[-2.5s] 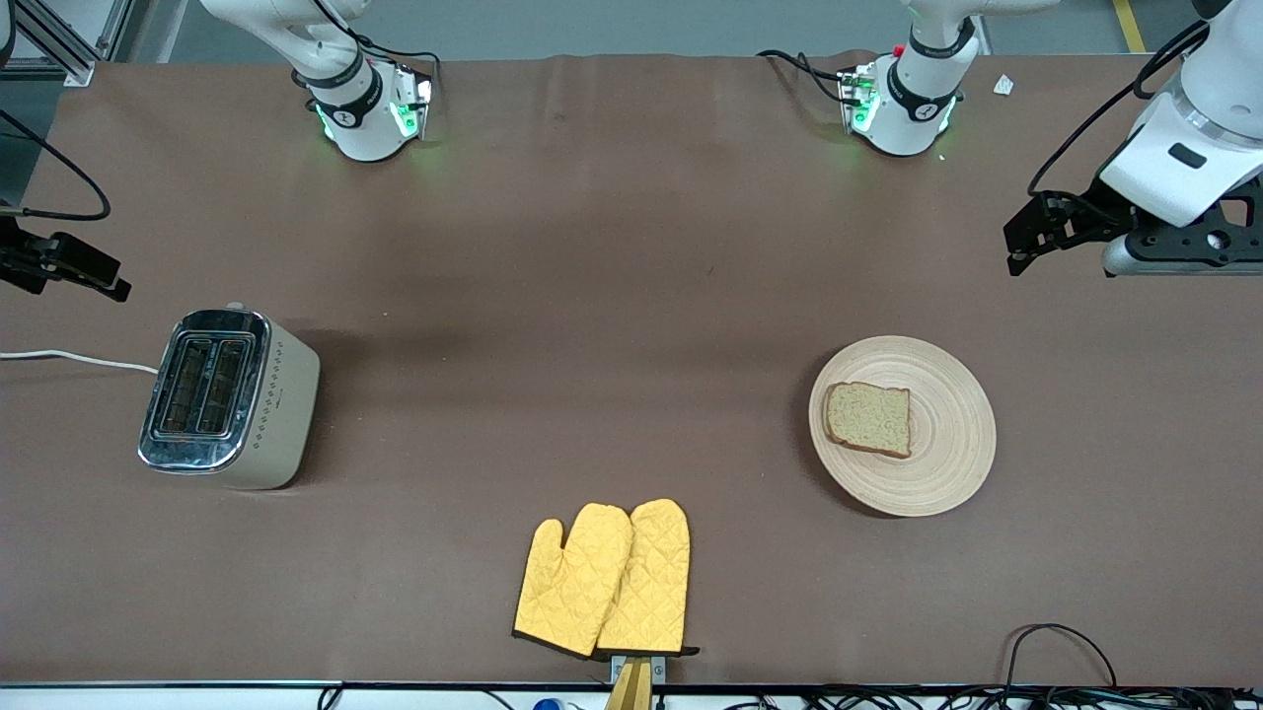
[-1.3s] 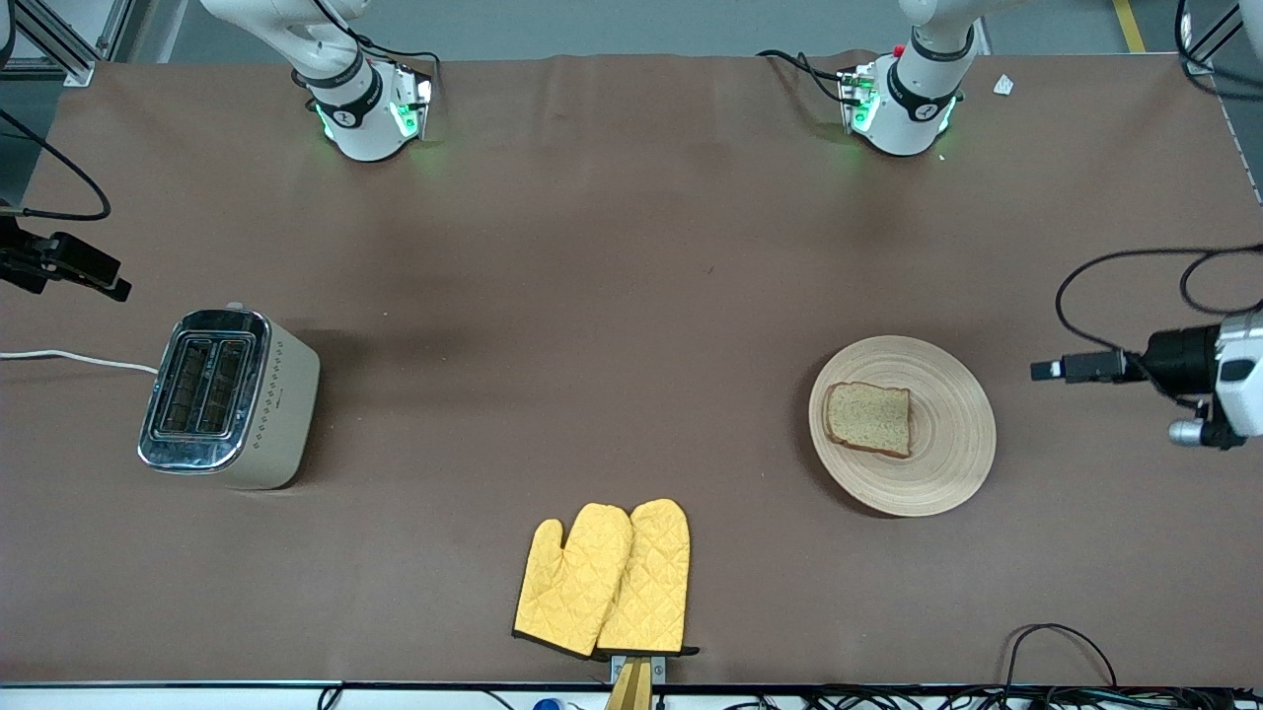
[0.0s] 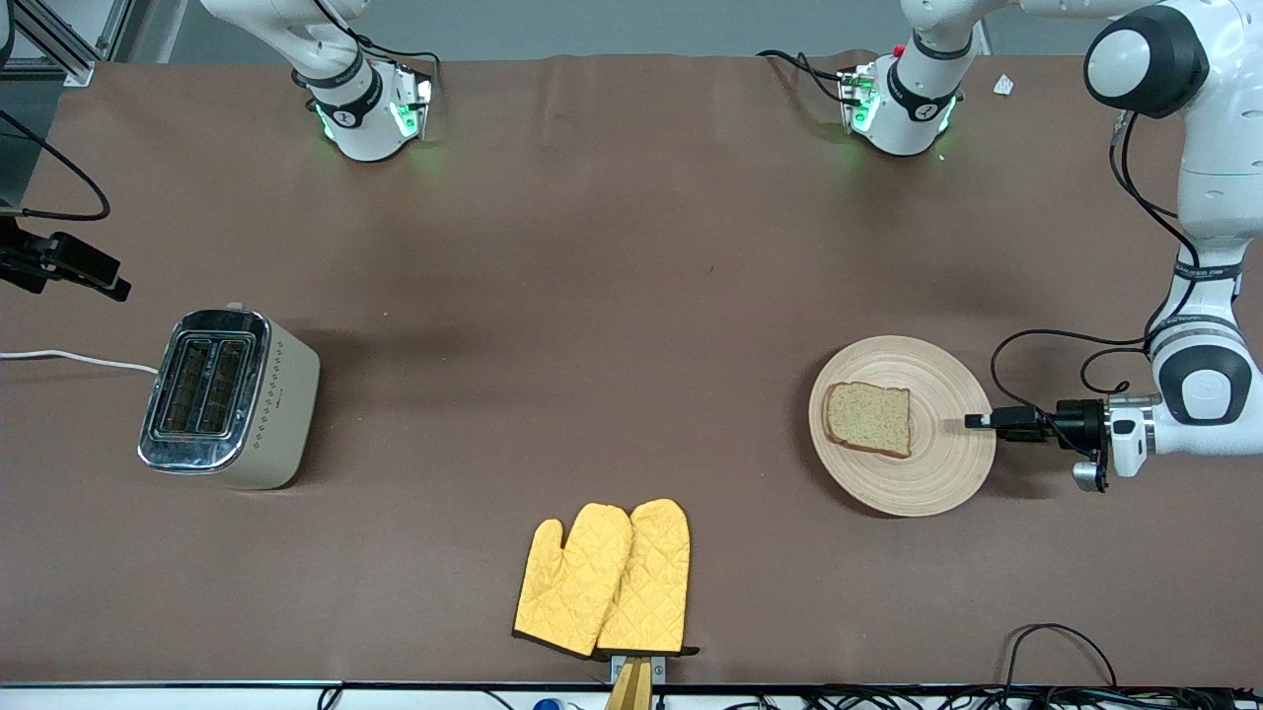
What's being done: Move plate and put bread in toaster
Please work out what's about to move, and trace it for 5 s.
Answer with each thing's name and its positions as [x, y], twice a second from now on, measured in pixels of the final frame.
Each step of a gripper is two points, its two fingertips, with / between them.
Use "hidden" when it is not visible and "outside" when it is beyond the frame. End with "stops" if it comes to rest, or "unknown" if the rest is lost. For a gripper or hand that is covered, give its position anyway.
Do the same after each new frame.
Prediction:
round wooden plate: [902, 426] [785, 423] [669, 420] [556, 404] [509, 375] stops
slice of bread: [868, 418] [753, 414] [638, 411] [529, 396] [484, 369] stops
robot's left gripper: [966, 422]/[973, 430] [961, 431]/[962, 433] [817, 442]/[819, 444] [614, 406]/[616, 407] [575, 381]/[578, 382] [605, 409]/[624, 416] [790, 427]/[818, 445] [918, 423]/[978, 457] [1012, 343]/[1103, 359] [1021, 304]/[1111, 310] [1015, 295]/[1101, 302]
robot's right gripper: [47, 287]/[124, 294] [46, 287]/[124, 294] [46, 287]/[123, 294] [45, 287]/[123, 294] [45, 286]/[122, 294] [44, 287]/[122, 294] [149, 339]/[214, 342] [284, 397]/[340, 404] [370, 374]/[417, 389] [418, 360]/[466, 372] [428, 365]/[459, 373]

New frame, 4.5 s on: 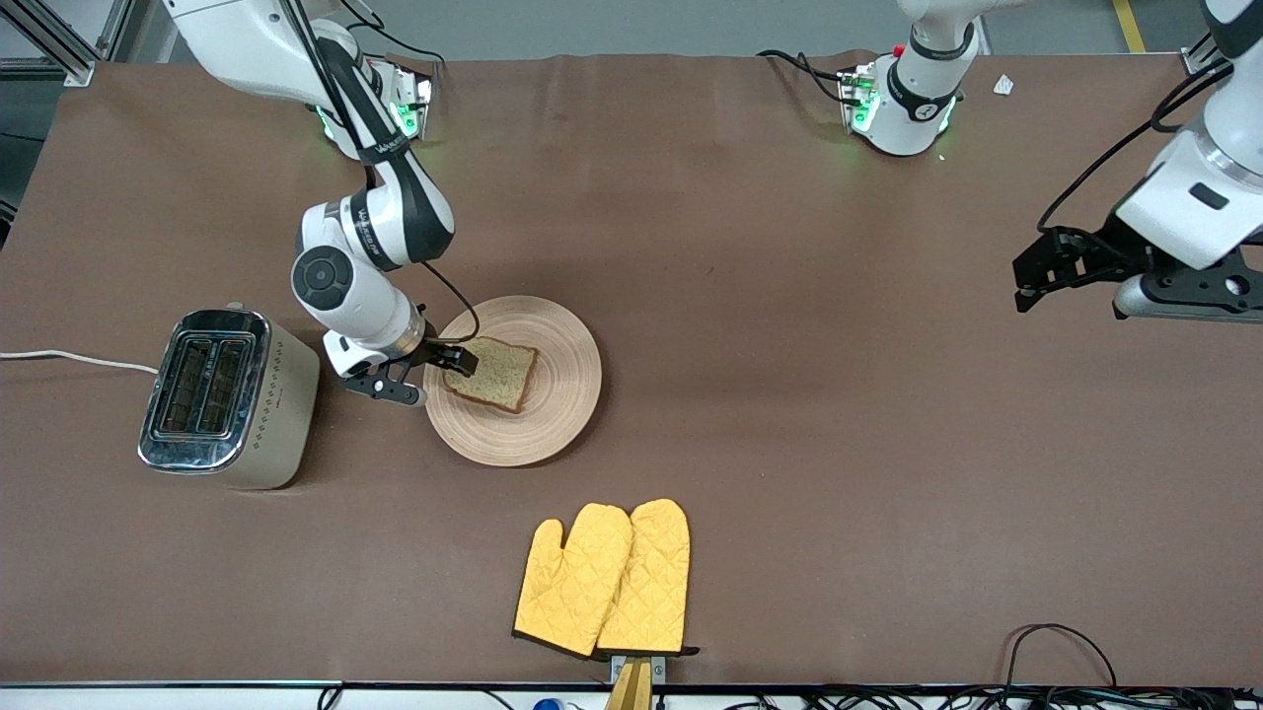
robot's left gripper: [1023, 305]/[1111, 312] [1013, 293]/[1100, 300] [1025, 284]/[1111, 287] stops
robot's right gripper: [420, 361]/[467, 372] [429, 366]/[458, 373] [429, 360]/[456, 367] [434, 360]/[453, 365] [433, 362]/[452, 367] [434, 362]/[453, 366] [438, 362]/[453, 366] [440, 364]/[451, 366] [439, 365]/[449, 367] [419, 368]/[428, 370] [421, 368]/[428, 371]

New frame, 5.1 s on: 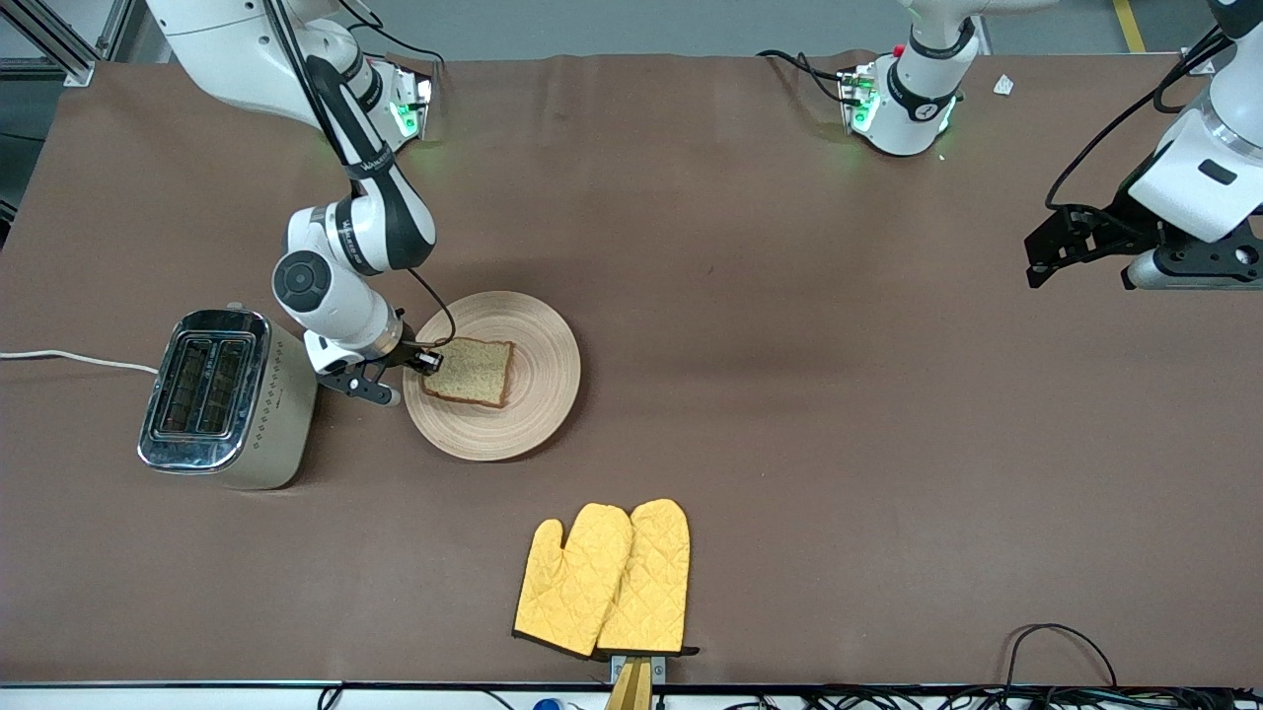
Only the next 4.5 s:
slice of bread: [468, 371] [472, 373] [474, 373] hidden hidden hidden hidden hidden [209, 394] [209, 394]
robot's right gripper: [421, 368]/[429, 371] [428, 368]/[429, 369] [429, 359]/[430, 359] [315, 339]/[316, 339] [193, 341]/[195, 342] [140, 353]/[142, 354] [147, 361]/[148, 361] [138, 359]/[172, 368] [152, 348]/[233, 376] [71, 267]/[148, 297]

